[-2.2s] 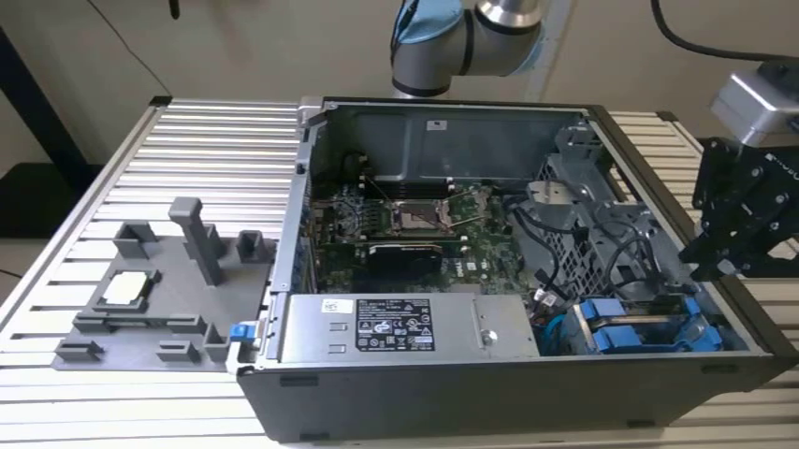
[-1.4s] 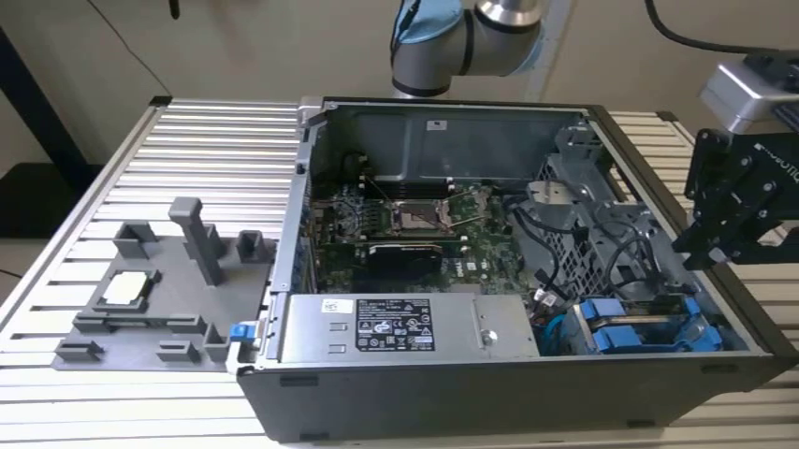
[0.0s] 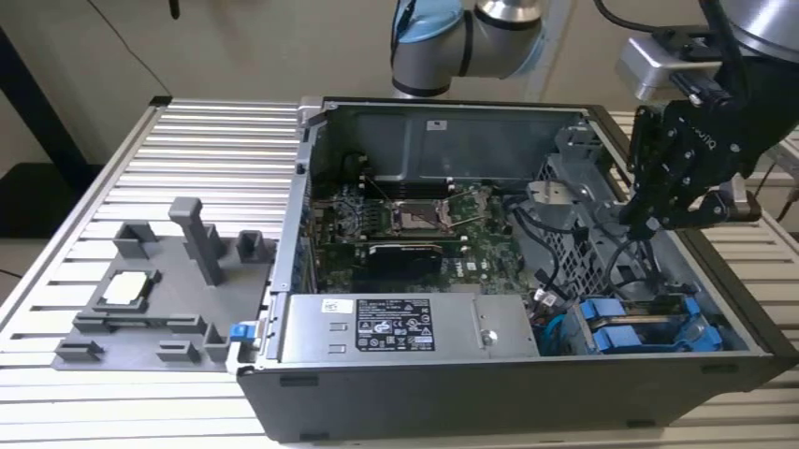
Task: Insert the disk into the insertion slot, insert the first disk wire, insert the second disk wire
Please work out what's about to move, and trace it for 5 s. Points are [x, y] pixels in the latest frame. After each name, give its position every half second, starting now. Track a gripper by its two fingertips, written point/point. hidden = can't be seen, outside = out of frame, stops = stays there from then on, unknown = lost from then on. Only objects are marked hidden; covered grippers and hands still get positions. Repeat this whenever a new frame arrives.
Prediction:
gripper: [621, 221]/[629, 235] [598, 221]/[606, 234] [588, 220]/[595, 233] [583, 219]/[592, 231] [579, 222]/[587, 234] [572, 225]/[580, 237] [570, 228]/[578, 240] [570, 228]/[578, 240] [574, 228]/[583, 240] stops

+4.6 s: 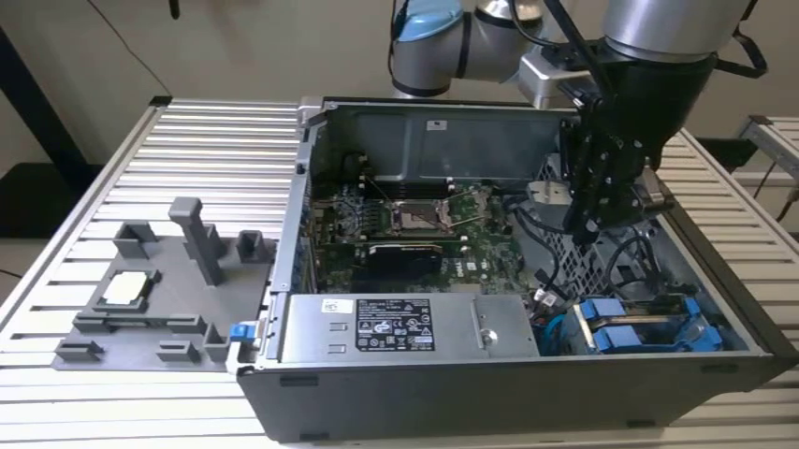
black disk cable: [548, 227] [550, 226] [551, 226] [551, 226] [551, 226] [555, 230] [559, 234] [564, 238] [570, 242] [576, 246] [576, 245]
gripper: [575, 229]/[583, 241] [577, 232]/[581, 238] [577, 233]/[581, 238] [577, 233]/[581, 238] [578, 233]/[581, 238] [582, 238]/[585, 243] [590, 250]/[593, 255] [598, 262]/[602, 267] [609, 274]/[613, 280] [617, 282]/[621, 287] [616, 279]/[620, 285]

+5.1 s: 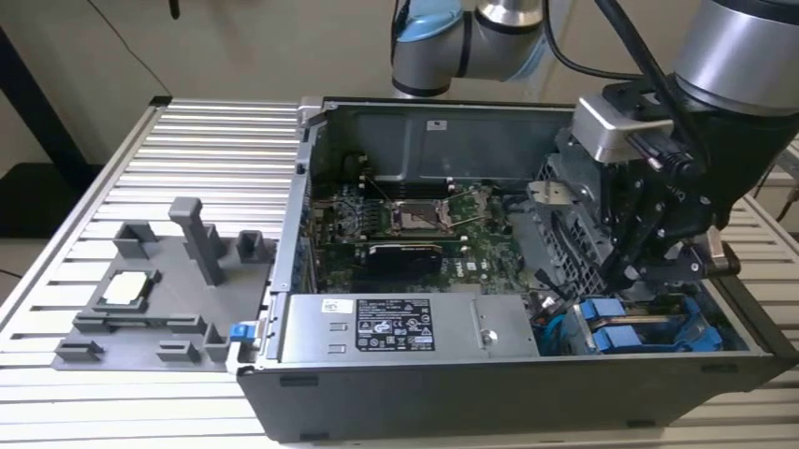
black disk cable: [576, 244] [576, 243] [576, 243] [578, 243] [578, 243] [579, 244] [582, 244] [588, 244] [595, 243] [602, 242] [607, 242]
gripper: [614, 277]/[618, 283] [612, 271]/[616, 277] [613, 272]/[617, 277] [616, 272]/[620, 278] [615, 272]/[619, 278] [617, 275]/[620, 281] [617, 274]/[620, 281] [629, 277]/[633, 283] [640, 284]/[644, 290] [651, 284]/[655, 290] [652, 282]/[655, 288]

